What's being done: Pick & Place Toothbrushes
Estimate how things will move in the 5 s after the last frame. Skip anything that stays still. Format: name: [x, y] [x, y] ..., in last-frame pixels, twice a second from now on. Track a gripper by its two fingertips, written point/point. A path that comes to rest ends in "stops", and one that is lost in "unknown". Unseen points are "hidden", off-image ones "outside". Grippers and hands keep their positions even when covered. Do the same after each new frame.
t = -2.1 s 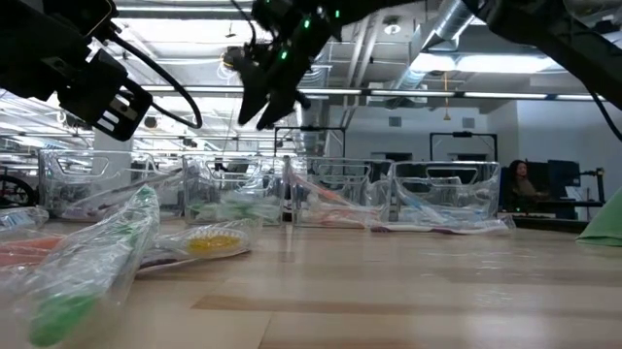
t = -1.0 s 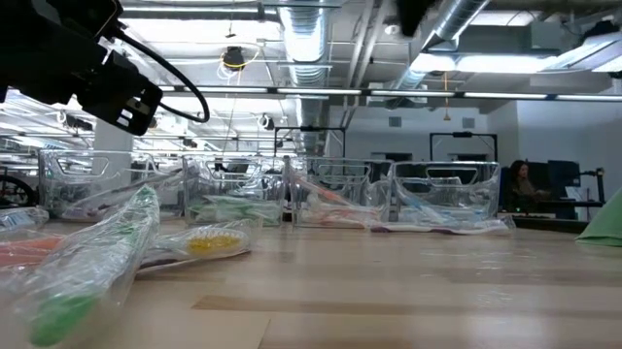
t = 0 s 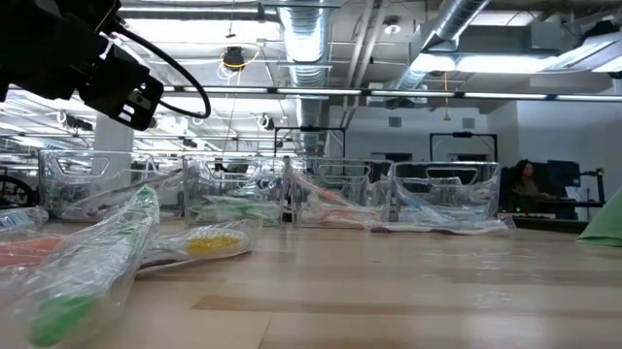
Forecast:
robot's left gripper: [143, 73]/[107, 50] [151, 63]/[115, 40] [162, 51]/[130, 27] [162, 52]/[129, 27] [162, 51]/[129, 28] [181, 61]/[156, 44] [186, 66]/[164, 45] [204, 77]/[192, 58] [200, 80]/[188, 57] [196, 153]/[189, 137] [239, 137]/[236, 119]

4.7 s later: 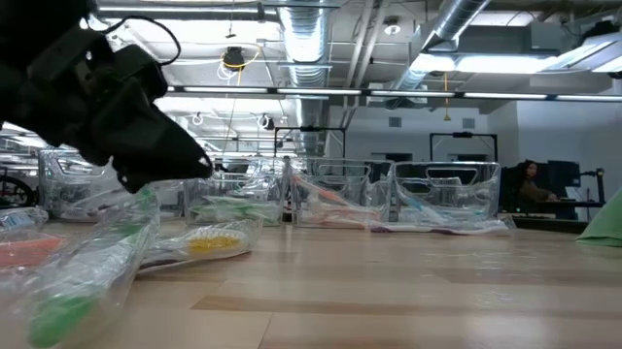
wrapped green toothbrush: hidden hidden [473, 26] [472, 31] [429, 43] [386, 54] [360, 62] [335, 70] [325, 76] [325, 81] [325, 85]
robot's left gripper: [205, 170]/[200, 156] [252, 119]/[249, 98] [252, 98]/[246, 68] [266, 90]/[259, 76] [295, 67]/[296, 62] [309, 39]/[305, 26] [309, 41]/[302, 14] [313, 41]/[308, 14] [326, 38]/[324, 12] [328, 38]/[327, 20] [327, 36]/[327, 35]
robot's right gripper: outside outside outside outside [427, 51]/[427, 50] [352, 46]/[351, 47] [318, 61]/[318, 62] [316, 68]/[315, 69] [315, 71]/[315, 71] [318, 77]/[317, 77] [323, 87]/[319, 90]

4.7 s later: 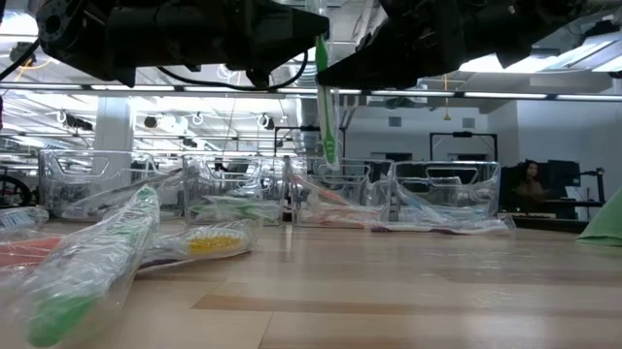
wrapped green toothbrush: [326, 82] [324, 87] [323, 91] [323, 94] [323, 93] [323, 93] [323, 94] [323, 95] [320, 99] [297, 90] [269, 74]
robot's left gripper: [328, 34]/[328, 27] [327, 35]/[327, 34] [326, 42]/[326, 41] [326, 43]/[326, 43] [326, 40]/[326, 40] [326, 40]/[326, 40] [327, 44]/[326, 43] [327, 44]/[327, 44] [326, 53]/[326, 52] [303, 54]/[304, 54] [276, 55]/[276, 55]
robot's right gripper: [318, 78]/[317, 79] [329, 101]/[320, 105] [342, 120]/[329, 123] [439, 101]/[417, 112] [517, 63]/[474, 80] [526, 90]/[475, 110] [506, 137]/[460, 151] [500, 124]/[450, 139] [494, 123]/[447, 138] [495, 129]/[448, 144] [495, 130]/[448, 144]

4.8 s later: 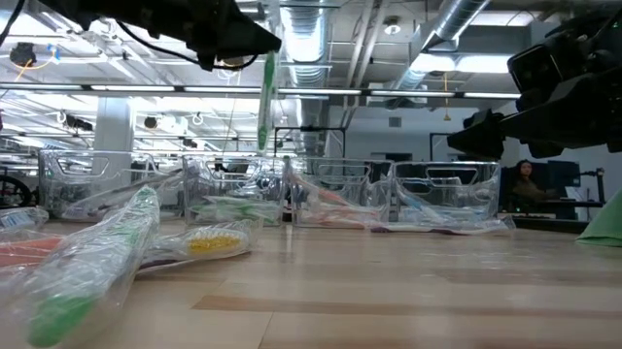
wrapped green toothbrush: [269, 73] [269, 75] [269, 78] [266, 64] [252, 60] [250, 108] [245, 148] [237, 181] [234, 194] stops
robot's left gripper: [278, 45]/[279, 45] [276, 61]/[277, 60] [278, 67]/[278, 67] [276, 42]/[276, 41] [262, 30]/[262, 30] [261, 94]/[262, 94] [253, 133]/[254, 133] [244, 141]/[247, 140] [242, 142]/[249, 139] [246, 101]/[251, 96] [253, 71]/[257, 60]
robot's right gripper: [495, 130]/[448, 144] [497, 135]/[449, 148] [498, 139]/[450, 151] [495, 145]/[448, 157] [488, 150]/[445, 160] [488, 149]/[445, 160] [488, 151]/[446, 161] [488, 150]/[446, 162] [487, 147]/[446, 163] [467, 113]/[432, 142] [427, 175]/[410, 179]

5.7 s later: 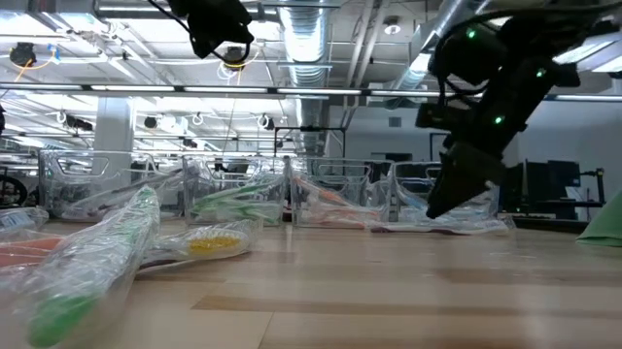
wrapped purple toothbrush: [440, 228] [440, 228] [441, 228] [442, 228] [444, 230] [451, 231] [438, 198] [386, 91] [352, 61] [325, 54] [303, 48]
clear plastic bin of blue toothbrushes: [444, 194] [444, 194] [450, 189] [457, 196] stops
robot's left gripper: [250, 40]/[247, 24] [238, 69]/[235, 56] [231, 87]/[227, 74] [230, 86]/[227, 74] [231, 86]/[227, 74] [231, 85]/[227, 73] [240, 106]/[236, 95] [249, 82]/[242, 71] [256, 11]/outside outside outside
robot's right gripper: [430, 217]/[431, 205] [417, 245]/[420, 226] [420, 253]/[424, 246] [425, 254]/[426, 247] [435, 257]/[429, 250] [432, 253]/[430, 252] [409, 211]/[409, 211] [374, 110]/[374, 109] outside [273, 11]/[274, 11] [273, 31]/[274, 31]

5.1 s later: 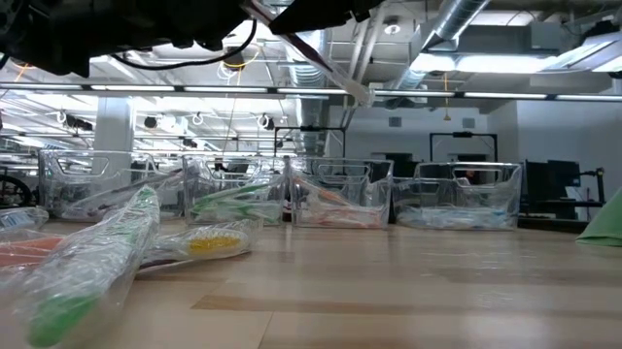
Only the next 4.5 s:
wrapped purple toothbrush: [303, 48] [307, 56] [308, 66] [302, 66] [248, 59] [196, 77] [167, 111] [144, 135] [129, 145] [111, 163]
robot's left gripper: outside [261, 4]/[260, 3] [262, 12]/[262, 11] [272, 14]/[272, 13] [236, 10]/[237, 10] [182, 29]/[183, 30] [150, 77]/[151, 77] [133, 95]/[138, 95] [133, 102]/[145, 101] [129, 108]/[146, 109]
robot's right gripper: [273, 31]/[274, 31] [275, 37]/[277, 37] [368, 55]/[371, 44] [489, 74]/[489, 64] [521, 106]/[519, 90] [520, 125]/[520, 108] [514, 126]/[514, 109] [492, 131]/[490, 114] stops

